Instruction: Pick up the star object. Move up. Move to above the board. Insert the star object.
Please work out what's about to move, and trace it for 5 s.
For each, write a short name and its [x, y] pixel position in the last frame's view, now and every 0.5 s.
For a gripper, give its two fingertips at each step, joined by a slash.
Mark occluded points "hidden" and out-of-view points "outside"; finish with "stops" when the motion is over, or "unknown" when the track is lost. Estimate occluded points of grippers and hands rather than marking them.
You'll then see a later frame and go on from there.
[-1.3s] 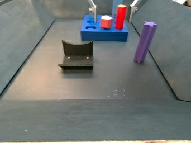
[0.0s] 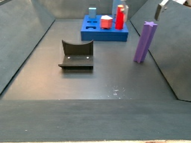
purple star peg: [145, 42] [145, 42] [145, 42] [145, 42] [146, 42] [146, 41] [148, 39] [150, 32] [154, 23] [158, 13] [162, 1]
gripper: [127, 21]/[154, 19] [139, 22]/[165, 20] [141, 27]/[166, 27] [136, 33]/[160, 33] [142, 33]/[153, 33] [142, 32]/[153, 33] [144, 31]/[154, 31] [146, 21]/[158, 22] [149, 13]/[161, 13] outside outside

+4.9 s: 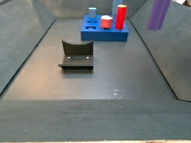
purple star peg: [162, 1] hidden hidden hidden hidden hidden [113, 2] [115, 7] [115, 9] [116, 10] [116, 11]
gripper: outside outside outside outside outside outside outside outside outside outside [114, 6]/[120, 8]

